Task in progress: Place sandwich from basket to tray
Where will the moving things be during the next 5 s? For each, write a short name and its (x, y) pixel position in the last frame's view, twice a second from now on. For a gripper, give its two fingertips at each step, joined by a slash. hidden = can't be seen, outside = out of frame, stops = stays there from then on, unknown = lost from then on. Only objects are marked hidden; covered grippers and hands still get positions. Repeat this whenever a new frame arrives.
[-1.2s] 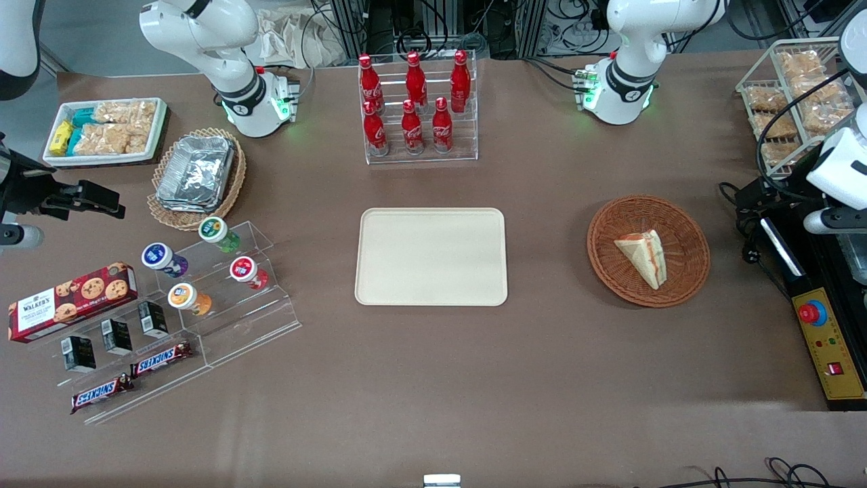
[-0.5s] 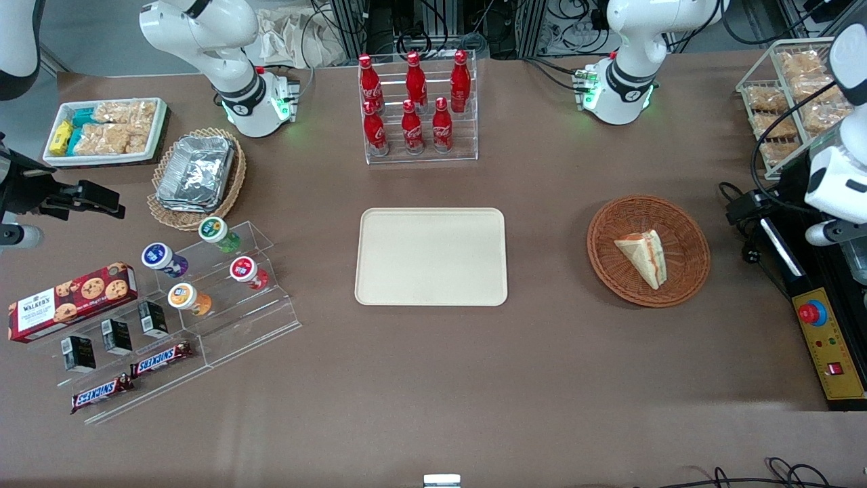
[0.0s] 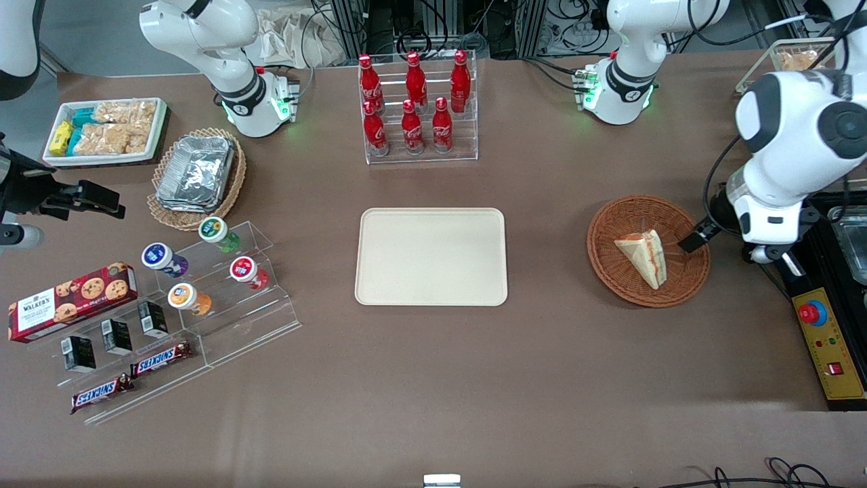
triangular sandwich: (645, 256) (645, 256) (645, 256) (645, 256) (645, 256) (656, 245) (627, 235) (551, 239) (500, 263) (488, 267) hidden
gripper: (685, 247)/(712, 220) (662, 249)/(688, 223) (645, 251)/(670, 227) (635, 251)/(658, 229) (635, 252)/(646, 241) (645, 239)/(655, 233) (644, 213)/(656, 209) (538, 214)/(550, 212) (490, 248)/(500, 246) (486, 254)/(494, 253) (473, 256)/(501, 252)

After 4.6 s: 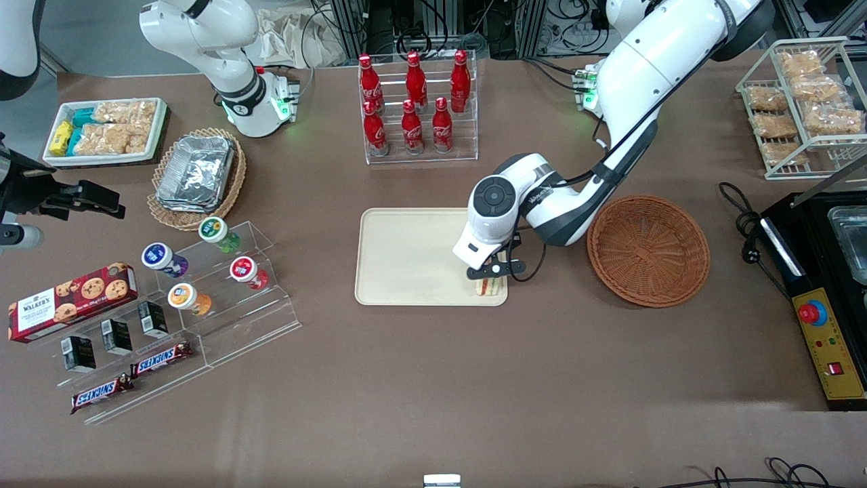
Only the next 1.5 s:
gripper: (483, 254)/(493, 253) (471, 260)/(504, 253) (501, 273)/(539, 256) (634, 244)/(683, 232)

